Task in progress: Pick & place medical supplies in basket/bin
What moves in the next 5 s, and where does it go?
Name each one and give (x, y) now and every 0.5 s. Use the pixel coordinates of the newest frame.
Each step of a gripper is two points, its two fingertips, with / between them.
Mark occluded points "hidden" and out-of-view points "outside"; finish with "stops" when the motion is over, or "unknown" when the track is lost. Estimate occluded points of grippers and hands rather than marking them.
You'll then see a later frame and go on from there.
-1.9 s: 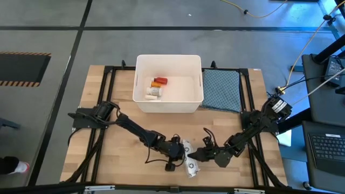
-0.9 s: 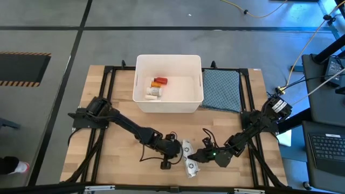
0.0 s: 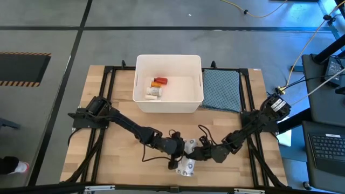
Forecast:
white patterned packet: (187, 158) (186, 157) (179, 154) (178, 125) (186, 84) (187, 72) (179, 79) (176, 68) (174, 67) (169, 69) (165, 83)
white plastic bin: (168, 83) (168, 83) (168, 83) (168, 83) (168, 83) (166, 83) (162, 83) stops
robot's left gripper: (187, 155)/(187, 155) (184, 154)/(184, 158) (176, 136)/(175, 142) (150, 112)/(150, 118) (137, 102)/(137, 107) (135, 101)/(135, 106) (135, 101)/(135, 107) (135, 101)/(135, 107) (135, 101)/(135, 107) (134, 95)/(135, 101) (134, 94)/(136, 98)
robot's right gripper: (186, 157)/(190, 157) (187, 156)/(190, 156) (185, 157)/(186, 157) (184, 131)/(182, 130) (192, 77)/(195, 76) (181, 76)/(185, 75) (175, 81)/(179, 80) (175, 68)/(178, 65) (180, 73)/(181, 67) (179, 70)/(177, 63) (175, 80)/(170, 76)

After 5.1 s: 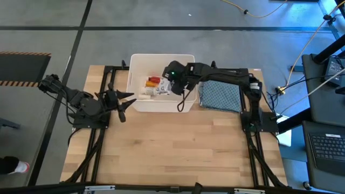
white patterned packet: (165, 86) (164, 91) (164, 92) (170, 92) (174, 93) stops
robot's left gripper: (134, 94)/(136, 99) (135, 95)/(137, 99) (135, 95)/(137, 100) (135, 95)/(137, 100) (135, 94)/(137, 99) (134, 94)/(136, 98) (134, 95)/(136, 101) (123, 91)/(124, 96) (122, 92)/(122, 96) (131, 108)/(130, 113) (134, 113)/(133, 118)
robot's right gripper: (175, 81)/(170, 78) (174, 86)/(168, 84) (173, 90)/(168, 87) (175, 91)/(167, 87) (174, 86)/(166, 82) (158, 74)/(159, 63) (184, 115)/(178, 105) (203, 107)/(200, 96) (218, 109)/(215, 99) (222, 110)/(218, 100) (221, 110)/(218, 100)

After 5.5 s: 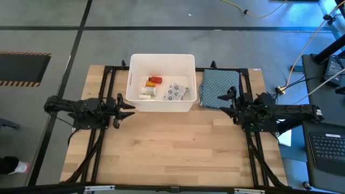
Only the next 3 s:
robot's right gripper: (220, 108)/(218, 98) (220, 108)/(218, 99) (219, 109)/(218, 99) (217, 111)/(216, 101) (217, 114)/(216, 105) stops

